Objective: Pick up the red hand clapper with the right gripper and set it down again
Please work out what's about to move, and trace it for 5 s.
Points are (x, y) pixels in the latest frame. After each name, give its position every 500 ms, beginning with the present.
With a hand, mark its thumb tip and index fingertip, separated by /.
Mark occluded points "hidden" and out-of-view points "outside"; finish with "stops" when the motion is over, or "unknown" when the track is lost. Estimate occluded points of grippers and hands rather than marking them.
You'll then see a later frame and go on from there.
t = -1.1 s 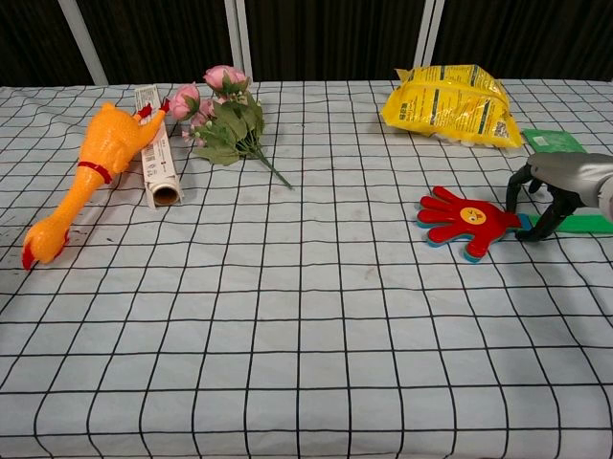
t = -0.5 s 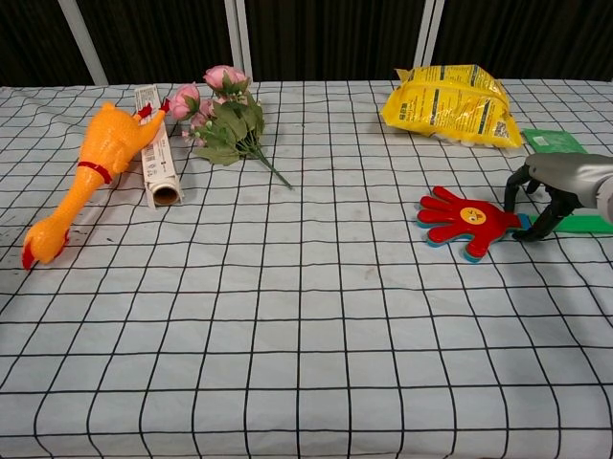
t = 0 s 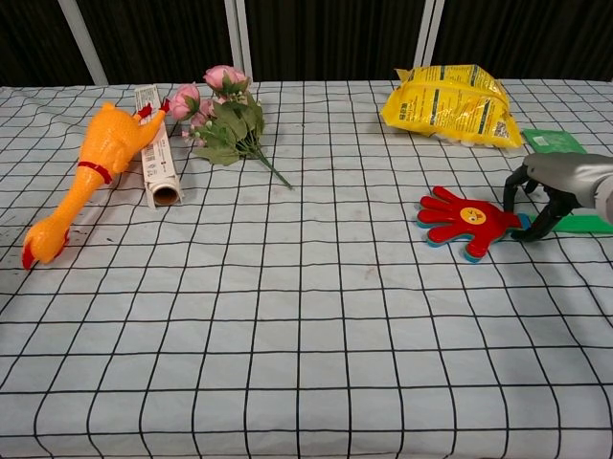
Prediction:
red hand clapper: (502, 223) (500, 221) (495, 216) (487, 188) (478, 166) (475, 103) (496, 34) (492, 128) (522, 2) (514, 26) (519, 122)
right robot hand: (513, 235)/(507, 210) (507, 232)/(504, 208) (502, 228)/(500, 204) (495, 199)/(495, 176) (492, 173)/(494, 148) (481, 120)/(491, 95) (496, 51)/(511, 29) (500, 134)/(506, 112) (494, 5)/(511, 0) (505, 33)/(518, 20) (534, 102)/(542, 81)

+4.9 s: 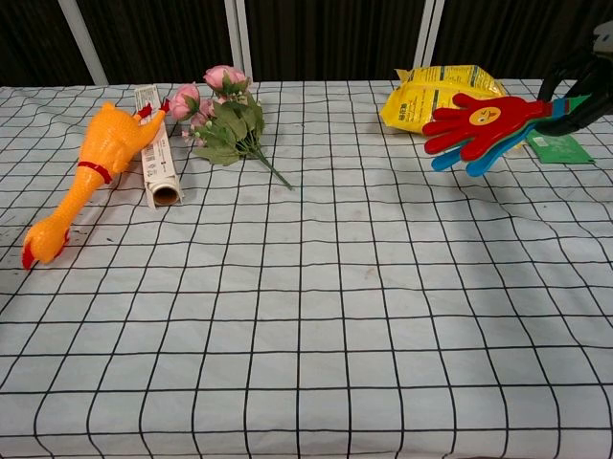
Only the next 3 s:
red hand clapper: (519, 122) hidden (493, 43) (511, 121) hidden (505, 161) (508, 188)
right robot hand: (536, 127)/(542, 101) (527, 0)/(541, 0) (508, 60)/(521, 33) (527, 100)/(533, 78) (514, 24)/(526, 20) (521, 143)/(524, 121) (523, 193)/(523, 170)

